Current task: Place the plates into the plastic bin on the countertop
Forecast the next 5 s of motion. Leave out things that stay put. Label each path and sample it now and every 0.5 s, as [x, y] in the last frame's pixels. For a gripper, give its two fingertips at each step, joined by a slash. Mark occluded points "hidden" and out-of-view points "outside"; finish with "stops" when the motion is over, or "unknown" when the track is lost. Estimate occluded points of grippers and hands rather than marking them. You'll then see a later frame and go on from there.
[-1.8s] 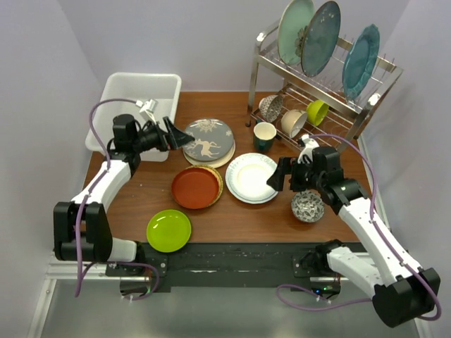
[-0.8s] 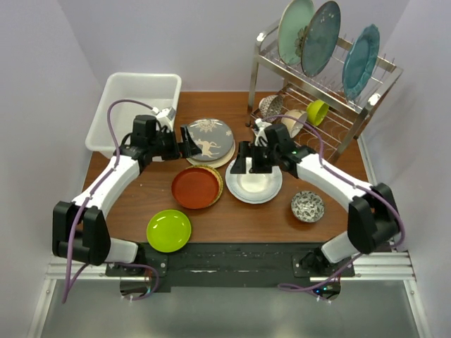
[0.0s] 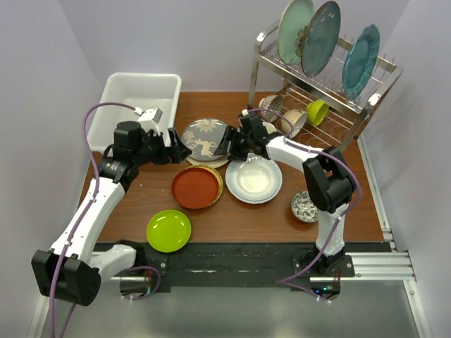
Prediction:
gray reindeer plate: [207, 139] [207, 139] [206, 139] [202, 138] [198, 137] [203, 143] [205, 144] [210, 147] [216, 156] [218, 165] [218, 168]
cream plate with twig motif: [209, 146] [209, 146] [208, 146] [207, 146] [204, 144] [201, 141] stops
dark green mug: [265, 137] [265, 137] [266, 136] [266, 136] [266, 136] [274, 140] [275, 142] [276, 142] hidden [275, 142] [275, 142]
robot's left gripper: [171, 151]/[191, 151] [170, 158]/[190, 157] [173, 159]/[191, 159] [175, 160]/[193, 159] [175, 160]/[193, 160] [175, 160]/[193, 159] [176, 168]/[194, 167] [178, 174]/[195, 173] [183, 175]/[196, 173] [201, 165]/[201, 165] [201, 175]/[201, 175]
robot's right gripper: [215, 153]/[228, 158] [219, 151]/[230, 156] [218, 150]/[227, 155] [217, 148]/[221, 151] [218, 147]/[218, 148] [225, 152]/[226, 152] [227, 151]/[228, 152] [231, 149]/[232, 149] [239, 154]/[239, 154] [243, 168]/[243, 168] [242, 171]/[242, 171]

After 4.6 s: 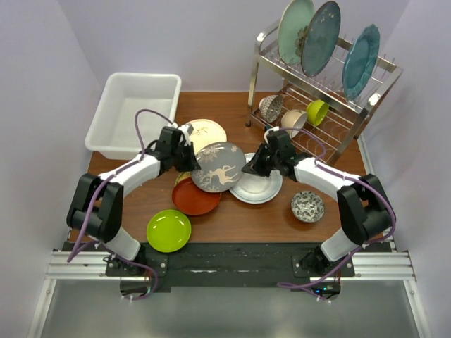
gray reindeer plate: [218, 167] [218, 168] [218, 168] [219, 168] [220, 167] [221, 166] [216, 164] [208, 159] [207, 158] [208, 158] [205, 163]
robot's left gripper: [200, 168]/[200, 168] [202, 178]/[202, 178] [204, 179]/[204, 179] [205, 179]/[205, 179] [191, 176]/[210, 176] [181, 166]/[203, 165] [173, 165]/[195, 162] [182, 166]/[199, 164] [187, 165]/[193, 164] [193, 162]/[193, 162] [189, 167]/[189, 167]
robot's right gripper: [243, 170]/[244, 170] [242, 171]/[242, 171] [238, 173]/[243, 176] [234, 172]/[235, 173] [237, 174]/[237, 174] [239, 172]/[239, 173] [235, 172]/[236, 172] [225, 161]/[225, 161] [226, 164]/[226, 164] [229, 163]/[230, 164] [229, 164]/[241, 169]

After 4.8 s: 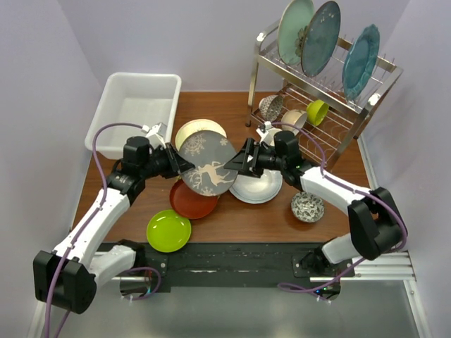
gray reindeer plate: [208, 163] [201, 164] [189, 141] [171, 127] [156, 120] [144, 117] [138, 116] [138, 116] [138, 118] [146, 117] [147, 119]
robot's left gripper: [192, 166]/[193, 165] [186, 168]/[186, 168] [176, 144]/[177, 144] [156, 129]/[156, 128] [142, 126]/[143, 126] [130, 123]/[131, 122] [125, 124]/[125, 123] [128, 126]/[128, 126] [128, 124]/[129, 121] [129, 121]/[135, 113] [129, 124]/[138, 114]
robot's right gripper: [225, 166]/[235, 171] [236, 167]/[252, 170] [248, 186]/[266, 187] [250, 193]/[268, 195] [249, 194]/[268, 196] [249, 196]/[268, 198] stops

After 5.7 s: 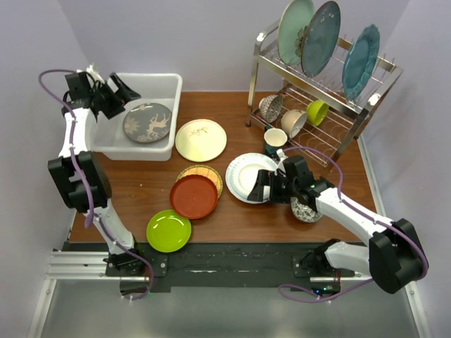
cream plate with twig motif: [201, 140] [201, 140] [201, 140] [201, 140] [201, 140] [200, 140] [200, 140] [200, 141] [199, 142] [199, 140] [206, 148]
red plate: [194, 197] [194, 197] [194, 197] [194, 197] [194, 197] [194, 197] [194, 197] [194, 197] [194, 197] [194, 196] [194, 186]
robot's left gripper: [126, 108]/[140, 96] [155, 105]/[171, 98] [170, 145]/[189, 140] [171, 153]/[190, 149] [171, 155]/[190, 152] [170, 158]/[189, 154] [169, 160]/[188, 156] [169, 160]/[188, 156] [177, 169]/[196, 166] [190, 165]/[209, 162] [192, 159]/[210, 156]
robot's right gripper: [248, 198]/[267, 199] [245, 184]/[263, 184] [224, 160]/[241, 163] [214, 146]/[229, 151] [217, 143]/[228, 150] [217, 141]/[227, 148] [221, 145]/[223, 146] [222, 145]/[223, 146] [223, 147]/[224, 147] [221, 138]/[221, 138] [225, 134]/[226, 134]

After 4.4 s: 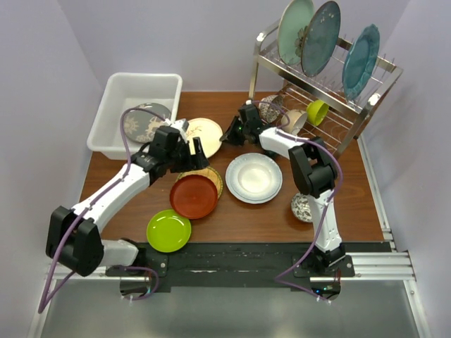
cream plate with twig motif: [198, 139] [205, 147] [208, 150] [208, 150] [208, 151] [208, 151] [207, 151] [205, 150] [206, 149] [217, 152] [222, 165]
red plate: [194, 197] [194, 187] [197, 189] [197, 188] [197, 187] [197, 187] [197, 188] [197, 188] [195, 192] [195, 193] [192, 198]
robot's left gripper: [190, 166]/[208, 164] [190, 161]/[209, 158] [198, 161]/[212, 159] [202, 160]/[209, 158] [206, 166]/[206, 166] [203, 165]/[203, 165] [203, 166]/[203, 166] [198, 162]/[203, 161] [197, 162]/[203, 161] [197, 166]/[203, 165] [202, 168]/[207, 167]
robot's right gripper: [221, 139]/[222, 140] [224, 134]/[225, 134] [233, 148]/[233, 148] [223, 149]/[230, 151] [229, 147]/[236, 150] [232, 146]/[238, 149] [230, 149]/[230, 149] [228, 149]/[229, 149] [229, 144]/[229, 144] [237, 144]/[238, 144] [248, 168]/[248, 168]

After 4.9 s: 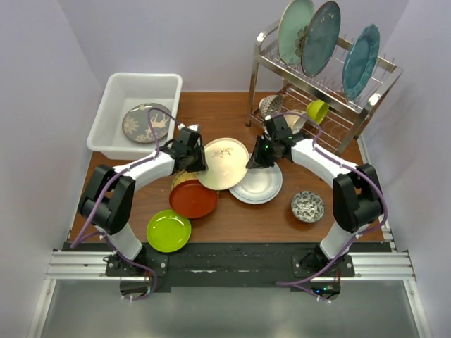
cream plate with twig motif: [223, 164] [218, 175] [218, 173] [218, 173] [218, 173] [219, 172] [218, 171] [215, 168] [208, 159] [199, 145] [186, 131]
robot's left gripper: [202, 168]/[207, 167] [197, 166]/[210, 164] [189, 162]/[204, 160] [184, 177]/[199, 175] [195, 179]/[201, 177] [196, 175]/[201, 174] [197, 172]/[200, 171] [194, 165]/[197, 164] [190, 158]/[193, 157] [177, 139]/[179, 137] [165, 130]/[167, 129]
robot's right gripper: [247, 167]/[248, 167] [247, 173]/[247, 173] [246, 174]/[246, 174] [245, 174]/[246, 174] [245, 174]/[245, 174] [243, 174]/[249, 176] [237, 173]/[251, 176] [237, 173]/[253, 176] [236, 173]/[251, 173] [236, 173]/[251, 173] [236, 177]/[251, 177]

